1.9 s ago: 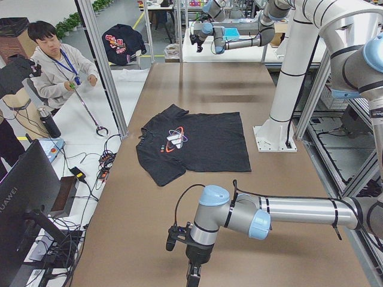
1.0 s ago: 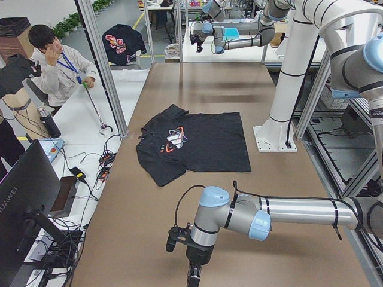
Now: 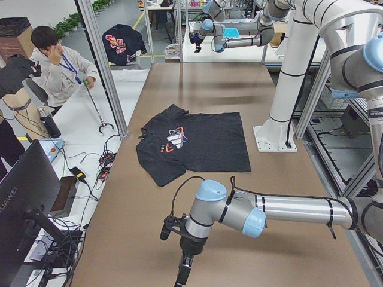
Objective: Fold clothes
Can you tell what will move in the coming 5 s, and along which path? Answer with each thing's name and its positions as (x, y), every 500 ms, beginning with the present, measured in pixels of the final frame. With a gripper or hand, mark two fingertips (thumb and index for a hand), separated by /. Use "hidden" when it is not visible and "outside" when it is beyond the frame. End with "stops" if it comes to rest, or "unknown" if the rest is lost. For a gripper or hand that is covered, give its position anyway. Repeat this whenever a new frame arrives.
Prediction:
left gripper: (178, 286)/(180, 284) (163, 264)/(165, 261) (149, 242)/(150, 238) (147, 220)/(148, 217) (147, 201)/(149, 198) (153, 194)/(154, 191) (155, 189)/(156, 187) (156, 187)/(157, 185) (157, 184)/(157, 182) (158, 176)/(159, 175) (160, 170)/(160, 168)
right gripper: (196, 53)/(198, 52) (191, 57)/(194, 56) (187, 62)/(189, 60) (182, 76)/(185, 75) (178, 91)/(181, 89) (179, 93)/(182, 92) stops
hand on the left: (57, 53)/(56, 46) (58, 55)/(57, 48) (59, 56)/(57, 50) (70, 69)/(71, 68) (81, 82)/(85, 85) (81, 82)/(85, 85) (81, 82)/(85, 86) (81, 83)/(85, 87) (81, 84)/(86, 87) (81, 83)/(85, 87) (76, 79)/(79, 81)

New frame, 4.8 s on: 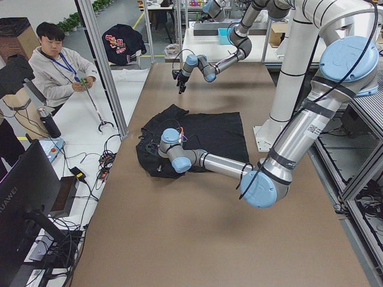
left gripper: (159, 172)/(159, 170) (161, 166)/(161, 165) (163, 161)/(164, 159) (166, 155)/(166, 153) (165, 154)/(165, 151) stops
right gripper: (180, 94)/(182, 93) (180, 94)/(182, 93) (180, 95)/(182, 94) (180, 96)/(183, 94) (181, 96)/(183, 95) (178, 98)/(180, 97) (174, 102)/(176, 100) (174, 103)/(176, 102) (174, 105)/(176, 104) (173, 106)/(175, 105) (171, 106)/(173, 105)
hand on the left: (81, 83)/(85, 87) (70, 73)/(72, 74) (59, 62)/(60, 61) (48, 52)/(47, 47) (47, 51)/(45, 46) (45, 48)/(44, 43) (41, 43)/(43, 38) (40, 42)/(43, 39) (38, 41)/(42, 39) outside outside

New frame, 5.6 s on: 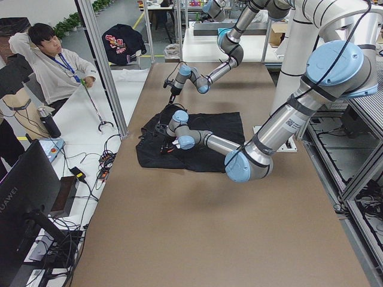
right gripper: (169, 105)/(171, 105) (169, 110)/(170, 110) (168, 115)/(169, 115) (168, 117)/(169, 117) (167, 119)/(169, 118) (167, 119)/(169, 119) (167, 116)/(169, 115) (167, 112)/(169, 111) (169, 110)/(172, 109) (176, 112)/(178, 111) (181, 112)/(184, 111)

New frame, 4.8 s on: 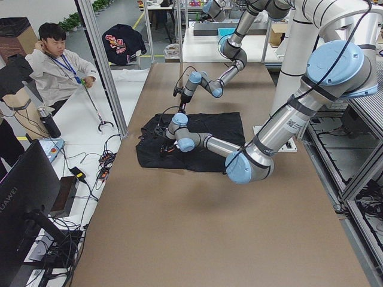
left gripper: (162, 157)/(163, 154) (164, 157)/(165, 153) (166, 156)/(167, 153) (168, 156)/(169, 152) (198, 161)/(199, 158) (232, 168)/(233, 164) (240, 171)/(244, 168) (249, 174)/(255, 172) (251, 173)/(259, 171) stops
right gripper: (180, 112)/(182, 112) (184, 111)/(186, 110) (188, 110)/(191, 109) (193, 108)/(195, 107) (207, 109)/(209, 108) (222, 111)/(224, 109) (227, 110)/(228, 109) (231, 110)/(232, 109) stops
hand on the left: (42, 46)/(42, 41) (42, 46)/(42, 41) (42, 46)/(42, 42) (42, 47)/(41, 42) (42, 47)/(41, 42) (42, 47)/(41, 42) (43, 48)/(41, 43) (43, 49)/(41, 43) (44, 51)/(42, 45) (48, 61)/(48, 58) (58, 84)/(60, 85)
hand on the right: (84, 80)/(86, 85) (84, 80)/(86, 85) (84, 80)/(86, 85) (84, 80)/(86, 85) (84, 80)/(86, 85) (84, 80)/(86, 85) (84, 80)/(86, 85) (84, 80)/(86, 85) (84, 80)/(86, 85) (83, 75)/(83, 79) (79, 64)/(76, 65)

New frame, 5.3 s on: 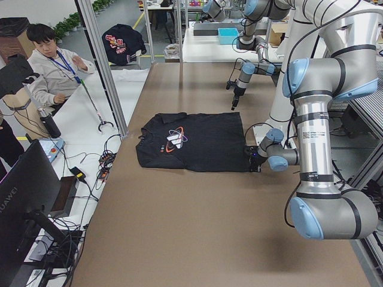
black printed T-shirt: (193, 142) (193, 142) (193, 142) (193, 142) (193, 142) (193, 142) (193, 142) (192, 142) (192, 141) (203, 140) (214, 139)
left gripper: (251, 172)/(258, 172) (251, 172)/(256, 171) (251, 171)/(254, 171) (251, 171)/(254, 171) (251, 171)/(254, 171) (251, 171)/(254, 171) (251, 171)/(254, 171) (246, 165)/(249, 165) (242, 157)/(245, 157) (252, 147)/(255, 146) (262, 136)/(265, 136)
right gripper: (232, 110)/(234, 109) (233, 110)/(235, 109) (233, 110)/(235, 109) (235, 112)/(237, 110) (237, 113)/(240, 112) (238, 114)/(239, 113) (238, 113)/(239, 113) (233, 110)/(235, 109) (229, 106)/(230, 105) (240, 101)/(241, 100) (250, 96)/(251, 95)
hand on the left: (62, 96)/(66, 99) (58, 100)/(62, 104) (54, 105)/(58, 109) stops
hand on the right: (77, 58)/(72, 58) (67, 52)/(63, 51) (58, 46)/(54, 44) stops

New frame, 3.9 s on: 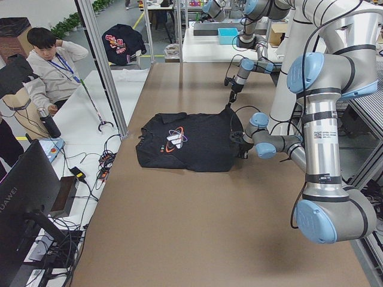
black printed T-shirt: (191, 141) (202, 140) (213, 140) (224, 139) (220, 140) (215, 141) (212, 141) (209, 140) (208, 141) stops
left gripper: (241, 158)/(244, 158) (251, 148)/(254, 147) (261, 137)/(264, 137) (271, 127)/(274, 127) (256, 128)/(259, 127) (239, 129)/(242, 129) (222, 134)/(224, 134) (205, 142)/(207, 142) (196, 150)/(199, 150) (192, 157)/(195, 157) (190, 162)/(193, 162)
right gripper: (228, 106)/(229, 106) (238, 101)/(240, 101) (249, 96)/(250, 96) (259, 91)/(260, 91) (248, 92)/(249, 91) (234, 93)/(235, 92) (223, 95)/(224, 94) (213, 97)/(214, 96) (206, 101)/(207, 100) (201, 106)/(202, 105) (197, 110)/(198, 109)
hand on the left: (54, 106)/(57, 109) (54, 106)/(57, 109) (54, 106)/(57, 109) (54, 106)/(57, 109) (54, 106)/(57, 109) (54, 106)/(57, 109) (47, 80)/(47, 79) (44, 56)/(40, 50) (46, 56)/(44, 49) stops
hand on the right: (57, 45)/(53, 43) (57, 45)/(53, 43) (57, 45)/(54, 43) (57, 45)/(54, 43) (62, 51)/(58, 50) (67, 57)/(63, 58) (73, 69)/(73, 72) (78, 78)/(81, 83) stops

